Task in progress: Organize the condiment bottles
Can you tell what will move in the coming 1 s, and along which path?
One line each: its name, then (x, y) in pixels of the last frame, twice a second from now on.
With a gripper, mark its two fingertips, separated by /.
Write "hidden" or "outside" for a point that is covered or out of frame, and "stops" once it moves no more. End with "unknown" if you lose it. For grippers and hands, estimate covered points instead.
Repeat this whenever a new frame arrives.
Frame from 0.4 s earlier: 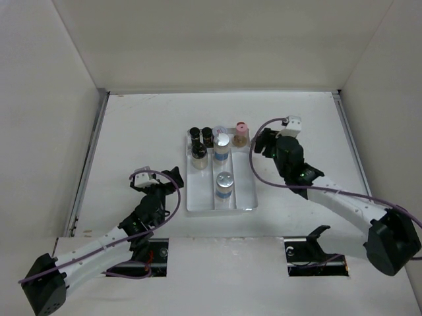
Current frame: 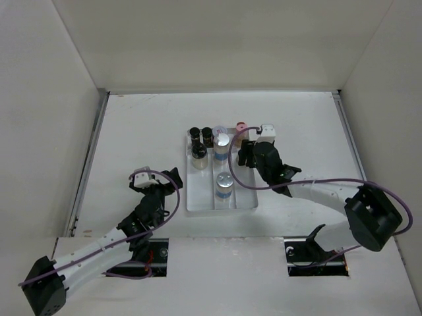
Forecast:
robot's left gripper: (153, 174)/(175, 167) (151, 168)/(174, 160) (157, 158)/(181, 150)
robot's right gripper: (240, 151)/(255, 151) (234, 152)/(255, 151) (262, 136)/(282, 141)

